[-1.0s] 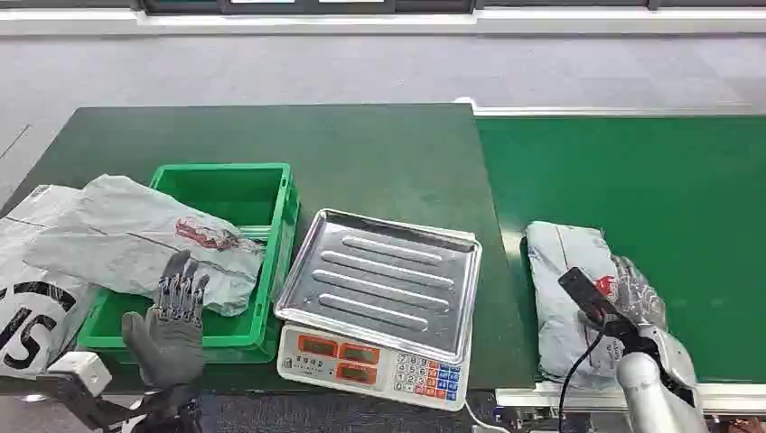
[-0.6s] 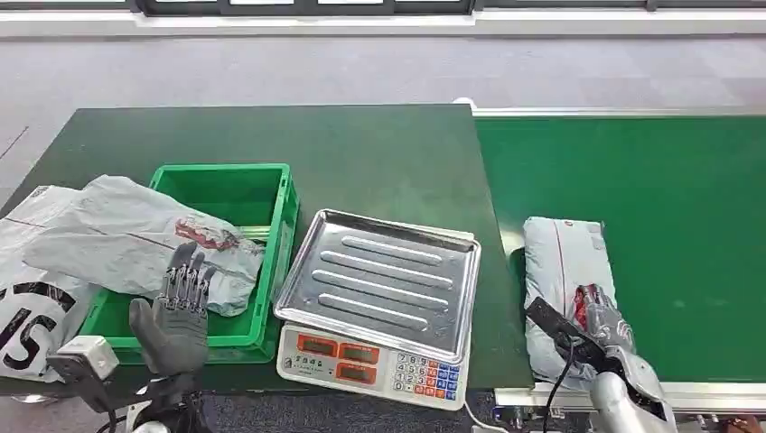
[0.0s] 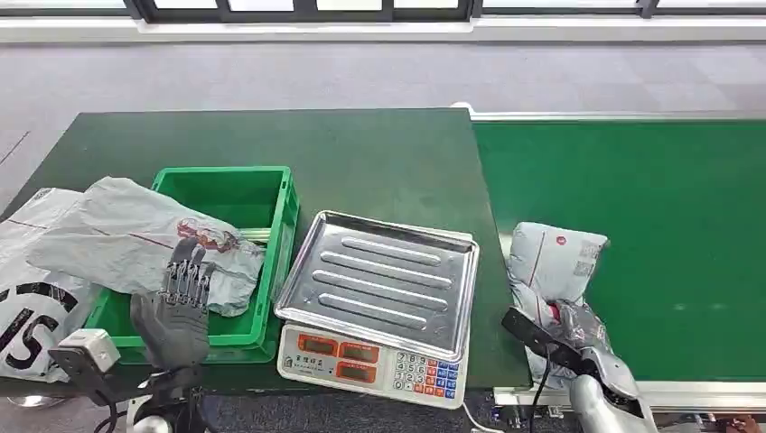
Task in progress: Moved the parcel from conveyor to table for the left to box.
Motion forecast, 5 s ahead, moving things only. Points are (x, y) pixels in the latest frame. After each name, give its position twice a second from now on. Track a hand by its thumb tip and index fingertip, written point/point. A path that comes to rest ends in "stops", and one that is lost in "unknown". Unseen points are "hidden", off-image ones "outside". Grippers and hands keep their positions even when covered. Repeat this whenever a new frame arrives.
grey plastic parcel with red print: (557, 300) (555, 305) (555, 305) (635, 237) (593, 222) (457, 197) (392, 220) (374, 227) (348, 240) stops
left robot hand: (138, 298)/(181, 244) (134, 299)/(178, 246) (133, 300)/(177, 246) (122, 316)/(167, 256) (139, 307)/(182, 250) (176, 285)/(217, 235) (180, 280)/(220, 234) (180, 280)/(220, 233) (178, 280)/(219, 233) (200, 272)/(208, 218) (342, 252)/(337, 195)
right robot hand: (549, 329)/(559, 303) (542, 331)/(555, 310) (541, 331)/(555, 310) (597, 273)/(628, 258) (562, 258)/(593, 242) (444, 233)/(467, 212) (387, 248)/(405, 220) (376, 257)/(396, 216) (364, 270)/(387, 201) (384, 276)/(441, 195) (443, 277)/(597, 203)

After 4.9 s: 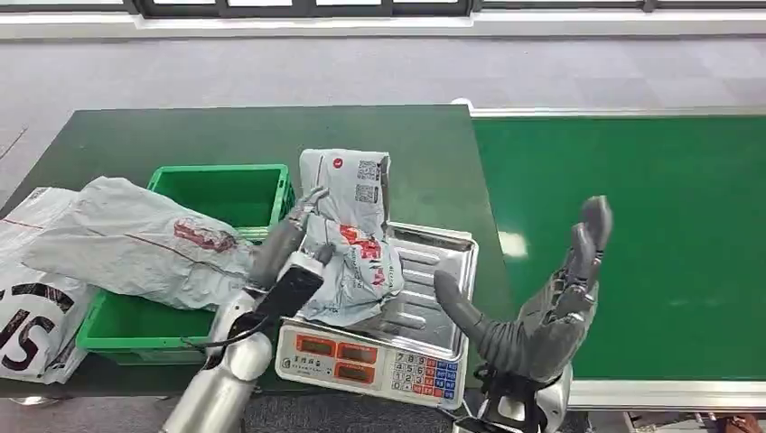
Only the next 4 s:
grey plastic parcel with red print: (348, 240) (351, 239) (357, 234) (363, 230) (258, 185) (153, 141) (168, 169) (184, 196) (199, 224)
left robot hand: (329, 246)/(323, 190) (393, 275)/(391, 215) (396, 273)/(394, 232) (400, 270)/(397, 249) (327, 224)/(317, 203) (254, 177)/(237, 158) (254, 193)/(237, 164) (254, 209)/(238, 170) (254, 225)/(238, 176)
right robot hand: (440, 278)/(594, 203) (451, 276)/(613, 201) (451, 270)/(614, 187) (451, 263)/(615, 172) (453, 263)/(615, 175) (455, 263)/(615, 177) (454, 260)/(623, 169) (453, 256)/(631, 161) (452, 252)/(639, 153)

